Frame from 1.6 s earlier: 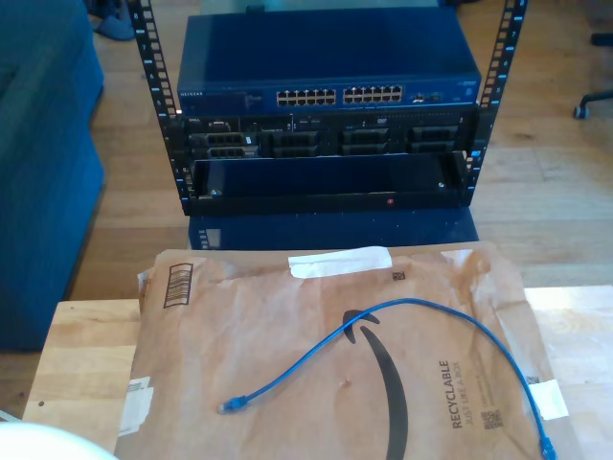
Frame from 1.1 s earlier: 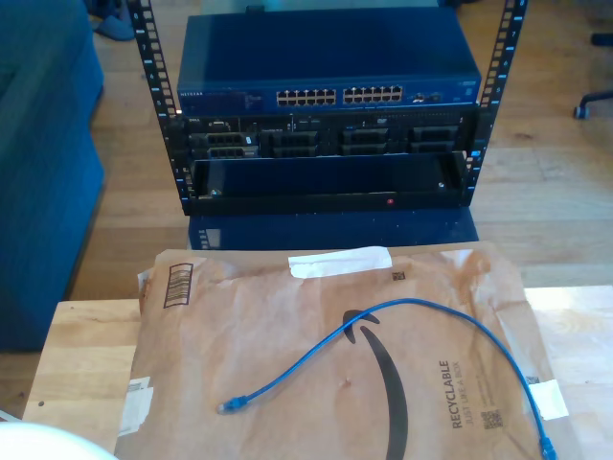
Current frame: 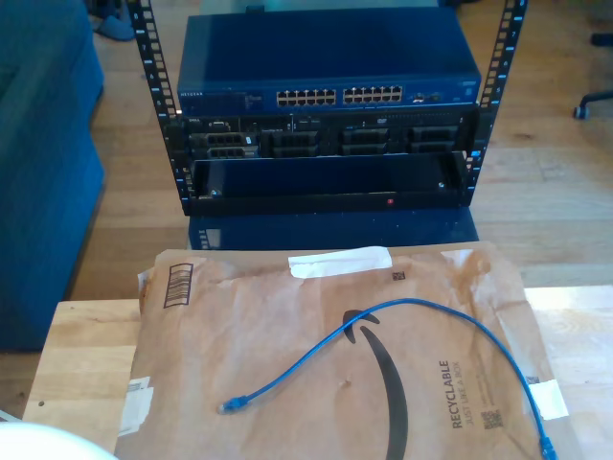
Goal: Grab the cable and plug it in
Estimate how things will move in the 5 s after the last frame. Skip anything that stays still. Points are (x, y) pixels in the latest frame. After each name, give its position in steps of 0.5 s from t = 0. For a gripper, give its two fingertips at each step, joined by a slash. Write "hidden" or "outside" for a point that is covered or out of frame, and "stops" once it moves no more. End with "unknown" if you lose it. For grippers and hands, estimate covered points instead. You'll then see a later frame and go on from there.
blue ethernet cable: (406, 302) (406, 302) (406, 302) (406, 302) (406, 302) (406, 302) (406, 302) (406, 302) (406, 302) (424, 305) (498, 326)
robot's left gripper: outside outside outside outside outside outside outside/(47, 431) outside/(123, 417) outside/(142, 405) outside/(142, 404) (246, 332)/(254, 281)
robot's right gripper: outside outside outside outside outside outside (380, 364)/(402, 426) (281, 354)/(309, 406) (266, 364)/(294, 412) (278, 380)/(285, 394) (367, 313)/(368, 318)

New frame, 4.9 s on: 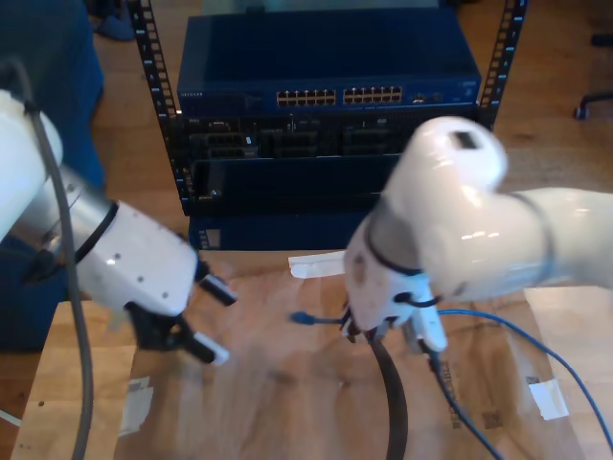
blue ethernet cable: (496, 320) (507, 350) (519, 379) (521, 385) (521, 386) (521, 387) (521, 388) (518, 366) (510, 345) (500, 334) (490, 327)
robot's left gripper: (217, 358)/(227, 305) (318, 326)/(337, 271) (338, 297)/(357, 239) (353, 294)/(375, 242) (358, 284)/(368, 257) (358, 280)/(365, 260) (360, 278)/(366, 262) (360, 270)/(362, 264) (342, 255)/(344, 252) (338, 239)/(342, 238) (307, 205)/(312, 205)
robot's right gripper: (348, 323)/(349, 328) (437, 322)/(437, 328) (421, 322)/(421, 328) (417, 304)/(418, 309) (418, 304)/(419, 309) (418, 306)/(418, 311) (417, 307)/(418, 312) (417, 291)/(424, 324) (448, 196)/(454, 278) (411, 158)/(418, 249) (361, 157)/(365, 248)

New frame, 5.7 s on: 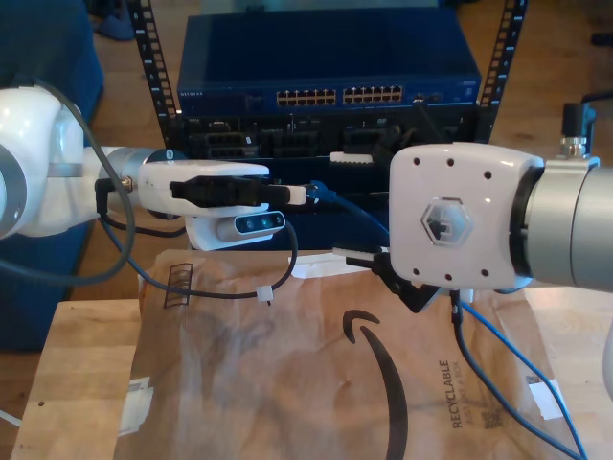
blue ethernet cable: (486, 323) (486, 327) (485, 331) (480, 330) (506, 306) (562, 282) (600, 266) (605, 264) (584, 275) (572, 289) (562, 300)
robot's left gripper: (304, 199)/(310, 199) (308, 204)/(314, 204) (315, 207)/(321, 207) (313, 205)/(319, 205) (274, 198)/(319, 196) (123, 261)/(146, 243) outside outside outside outside outside
robot's right gripper: (343, 163)/(347, 249) (340, 180)/(342, 232) (337, 187)/(339, 225) (336, 190)/(338, 222) (340, 191)/(340, 202) (432, 125)/(431, 134) (499, 126)/(497, 135) (534, 116)/(531, 125) (488, 134)/(487, 142) (474, 150)/(474, 158) (475, 148)/(474, 155)

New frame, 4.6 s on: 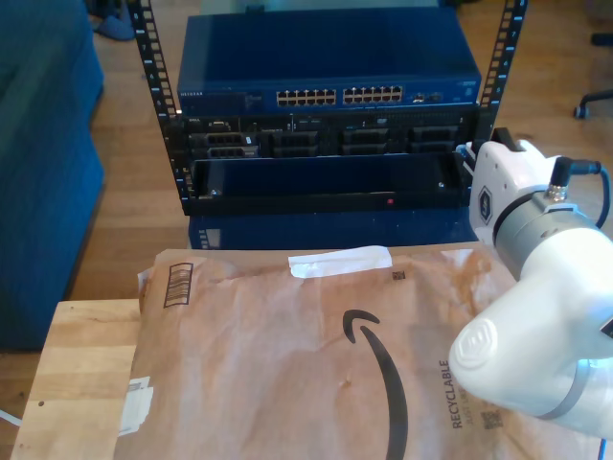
blue ethernet cable: (571, 291) (560, 302) (521, 298) (479, 294) (488, 310) (498, 325) (500, 306) (495, 286) (473, 276) (462, 264) (460, 258)
robot's right gripper: (474, 154)/(473, 161) (466, 155)/(466, 163) (384, 143)/(384, 150) (349, 138)/(350, 145) (365, 166)/(366, 173) (377, 184)/(379, 191) (395, 170)/(397, 177) (385, 135)/(385, 143) (395, 109)/(394, 115) (397, 107)/(395, 112) (399, 105)/(398, 110)

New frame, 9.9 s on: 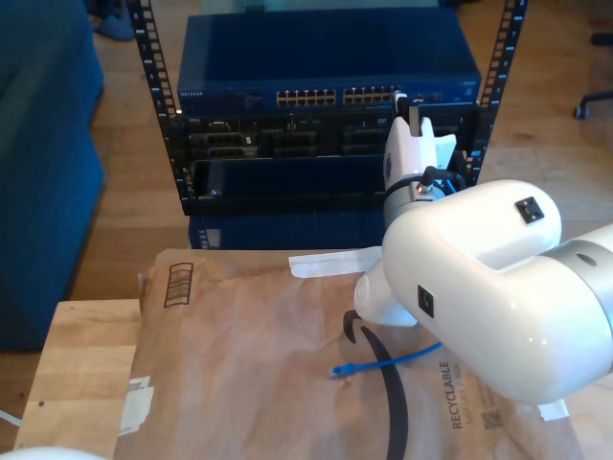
robot's right gripper: (398, 103)/(397, 108) (394, 101)/(393, 106) (397, 101)/(396, 106) (401, 99)/(400, 105) (399, 98)/(398, 103) (399, 99)/(398, 104) (400, 100)/(399, 105) (397, 93)/(396, 98) (402, 99)/(399, 115) (414, 120)/(412, 137) (426, 128)/(424, 152)

